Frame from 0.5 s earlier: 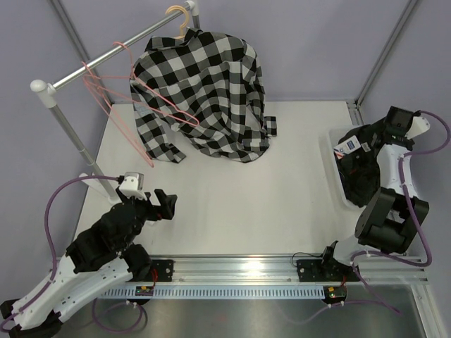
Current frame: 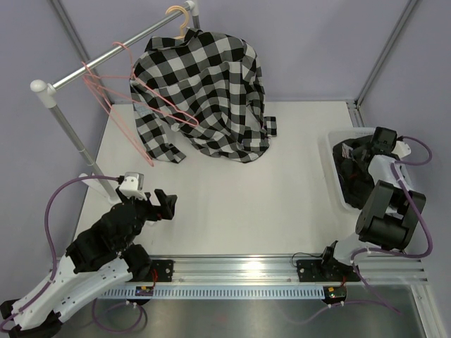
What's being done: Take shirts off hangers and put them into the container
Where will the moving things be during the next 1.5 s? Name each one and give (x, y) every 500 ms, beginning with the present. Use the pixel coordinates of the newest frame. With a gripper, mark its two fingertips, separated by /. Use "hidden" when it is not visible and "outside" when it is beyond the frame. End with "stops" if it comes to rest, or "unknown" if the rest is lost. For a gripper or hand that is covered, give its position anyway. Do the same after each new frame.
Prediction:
robot's left gripper: (150, 193)/(175, 195) (150, 193)/(175, 195) (137, 174)/(165, 175) (116, 174)/(145, 171)
robot's right gripper: (358, 157)/(366, 172) (391, 119)/(407, 142) (384, 132)/(413, 150) (353, 179)/(385, 180)

